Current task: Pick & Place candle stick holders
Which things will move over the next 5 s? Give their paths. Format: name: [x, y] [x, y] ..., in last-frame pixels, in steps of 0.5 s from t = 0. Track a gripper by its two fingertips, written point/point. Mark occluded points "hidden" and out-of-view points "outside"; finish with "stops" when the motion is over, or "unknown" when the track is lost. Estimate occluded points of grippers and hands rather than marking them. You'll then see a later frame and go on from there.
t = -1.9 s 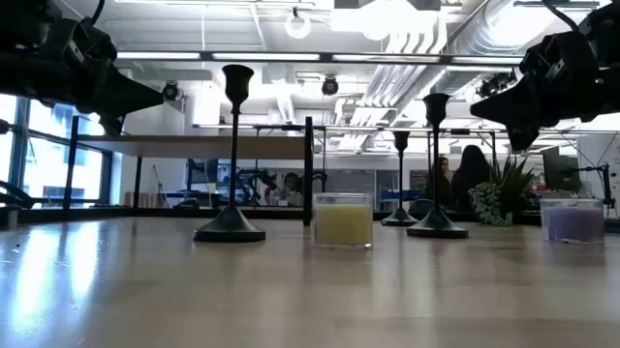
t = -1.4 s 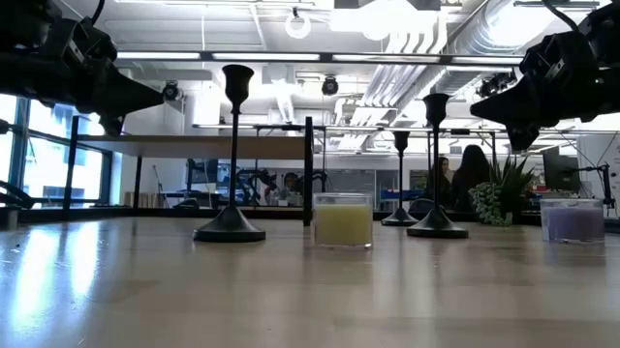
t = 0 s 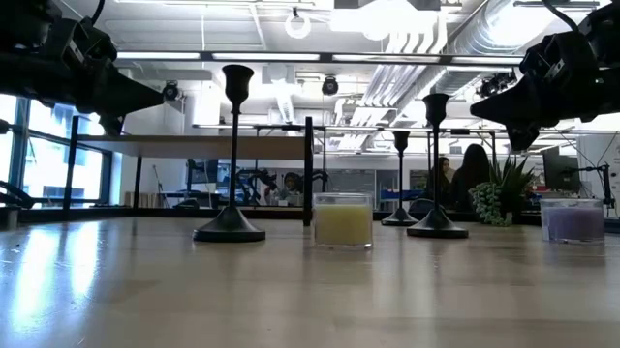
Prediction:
robot's left gripper: [163, 102]/[163, 102] [169, 96]/[169, 96] [169, 93]/[169, 93] [168, 91]/[168, 90] [168, 54]/[168, 54] outside outside outside outside stops
robot's right gripper: [470, 113]/[469, 113] [469, 113]/[469, 113] [469, 113]/[469, 113] [469, 113]/[469, 113] [468, 60]/[468, 61] [476, 24]/[474, 33] outside/[477, 18] [452, 28]/[457, 42] [411, 61]/[422, 72] [391, 101]/[406, 110] [389, 120]/[405, 126]

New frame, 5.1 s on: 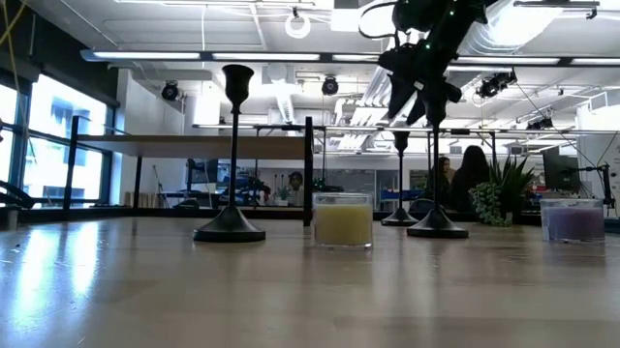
robot's right gripper: [389, 123]/[405, 129] [395, 132]/[412, 137] [393, 134]/[408, 139] [389, 150]/[404, 154] [391, 150]/[402, 152] [395, 151]/[401, 152] [402, 126]/[402, 126] [388, 102]/[393, 105] [388, 104]/[404, 112] [390, 126]/[408, 133] [393, 141]/[410, 146]

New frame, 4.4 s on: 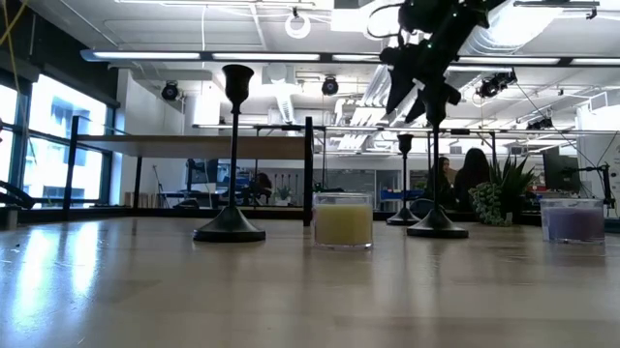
black candlestick holder: [405, 180] [405, 180] [405, 180] [405, 180] [405, 180] [404, 180] [389, 124] [358, 25] [336, 40] [314, 54] [302, 78]
robot's right gripper: [386, 119]/[404, 128] [393, 135]/[411, 141] [392, 147]/[410, 151] [395, 149]/[409, 152] [397, 162]/[404, 162] [397, 159]/[404, 160] [387, 95]/[393, 99] outside/[381, 7] outside [317, 28]/[321, 34] [307, 61]/[311, 66]

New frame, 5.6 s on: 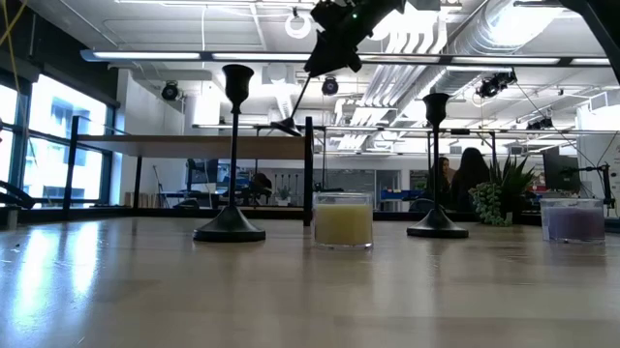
black candlestick holder: [303, 90] [289, 76] [277, 32] [277, 32] [277, 32] [276, 35] [262, 35] [219, 9] [185, 10] [181, 20] [177, 31]
robot's left gripper: outside [235, 12]/[242, 3] [264, 24]/[265, 7] [286, 35]/[287, 21] [287, 28]/[286, 27] [285, 31]/[285, 31] [275, 33]/[275, 32] outside [188, 7]/[189, 7] [186, 24]/[186, 24] [185, 30]/[185, 30]
robot's right gripper: [306, 73]/[310, 78] [294, 51]/[298, 57] [290, 1]/[293, 8] [290, 1]/[293, 8] [290, 1]/[293, 9] outside/[293, 2] outside outside outside outside outside

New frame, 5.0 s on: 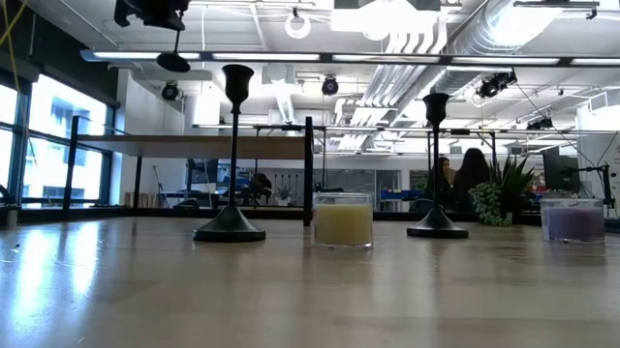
black candlestick holder: [177, 31] [179, 42] [180, 72] [181, 92] [206, 60] [235, 20] [217, 5] [171, 5] [124, 12] [129, 51] [146, 79]
robot's left gripper: [185, 30]/[185, 30] [185, 46]/[186, 46] [188, 75]/[188, 75] [183, 93]/[184, 93] [221, 60]/[221, 60] outside outside outside [127, 2]/[128, 2] [136, 54]/[136, 54] [150, 81]/[151, 81]

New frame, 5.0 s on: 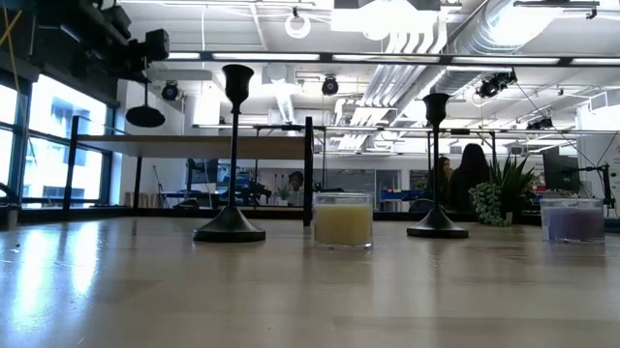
black candlestick holder: [146, 79] [144, 95] [146, 97] stops
robot's left gripper: [150, 81]/[151, 81] [150, 94]/[150, 94] [150, 96]/[150, 96] [153, 105]/[154, 105] [153, 114]/[157, 113] [156, 108]/[161, 107] [156, 109]/[161, 107] [154, 109]/[161, 108] [153, 106]/[172, 100] [152, 77]/[171, 65] [140, 35]/[148, 13]

